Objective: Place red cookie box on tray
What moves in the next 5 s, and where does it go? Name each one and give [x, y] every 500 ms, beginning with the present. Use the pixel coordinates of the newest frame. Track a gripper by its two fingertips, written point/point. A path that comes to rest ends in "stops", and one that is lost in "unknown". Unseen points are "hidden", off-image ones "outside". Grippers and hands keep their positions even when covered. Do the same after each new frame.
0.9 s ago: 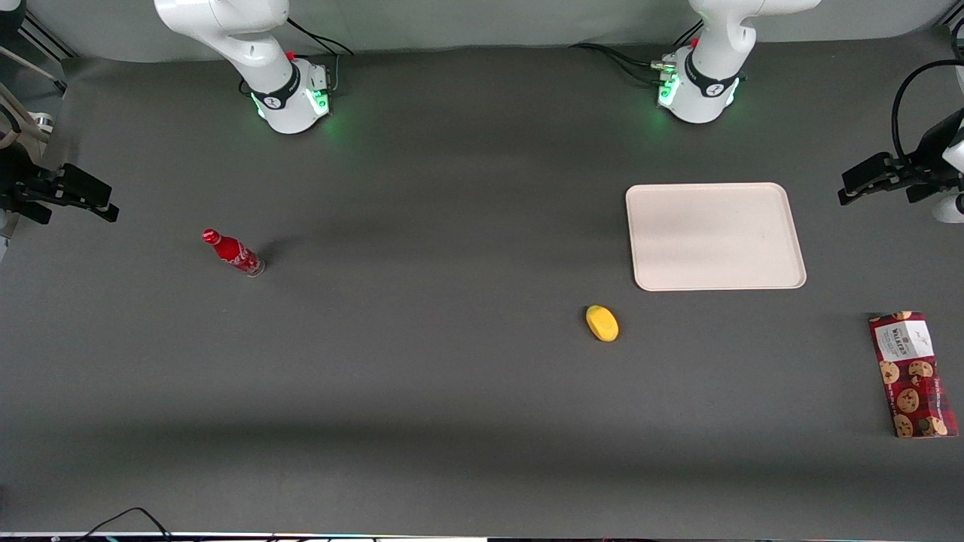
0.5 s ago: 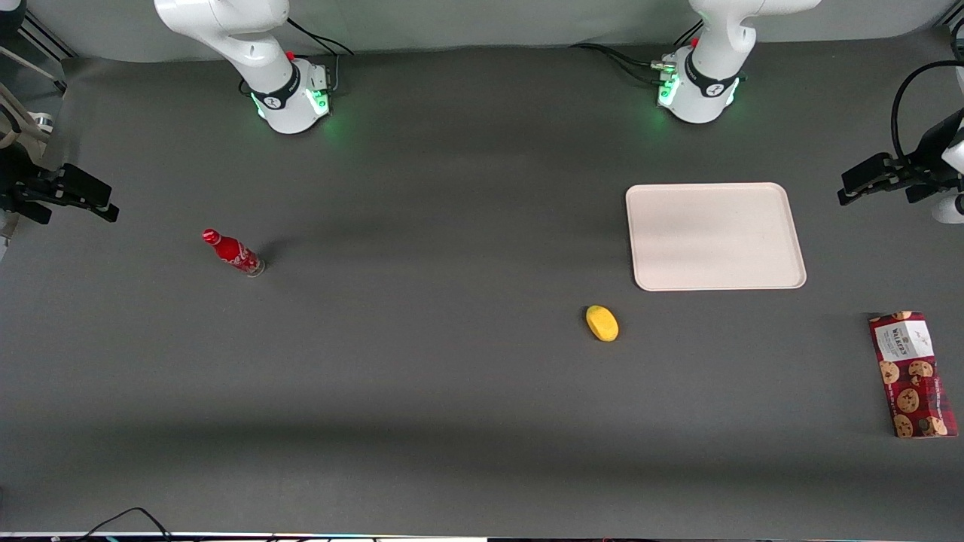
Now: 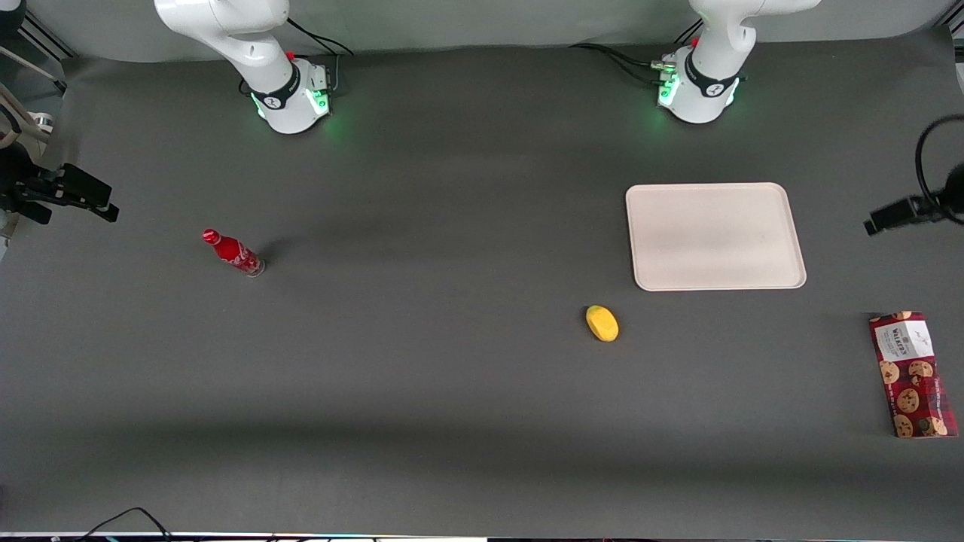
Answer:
red cookie box: [913, 375] [913, 375] [913, 375] [913, 375] [913, 375] [917, 372] [917, 336] [857, 262] [805, 217] [791, 220] [785, 225]
right gripper: [868, 230]/[874, 218] [887, 288]/[892, 275] [906, 346]/[910, 332] [911, 380]/[915, 366] [905, 382]/[908, 370] [911, 377]/[914, 368] [914, 343]/[919, 334] [855, 267]/[858, 258] [801, 219]/[804, 210] [785, 220]/[788, 211] [777, 225]/[780, 212]

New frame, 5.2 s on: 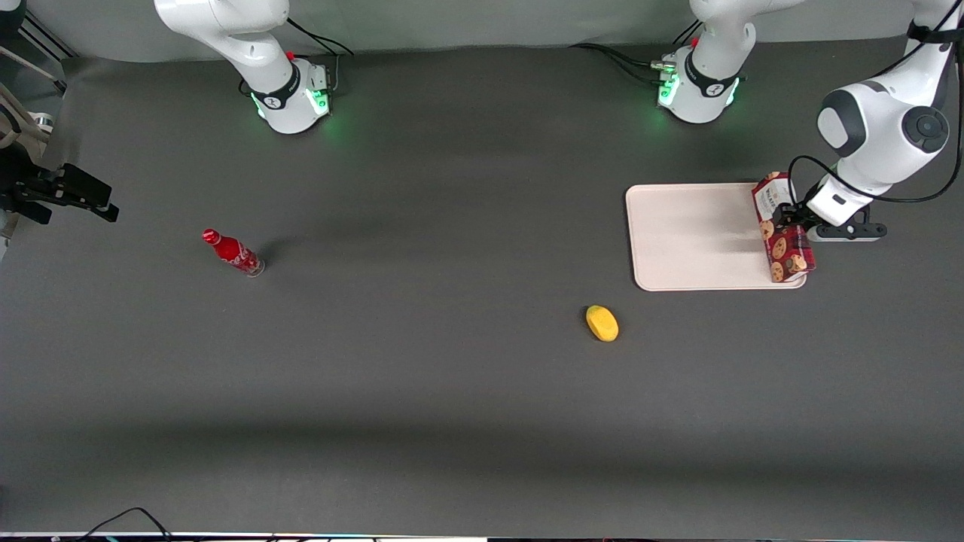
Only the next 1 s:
right gripper: [774, 227]/[777, 212] [808, 227]/[808, 208] [848, 210]/[850, 189]

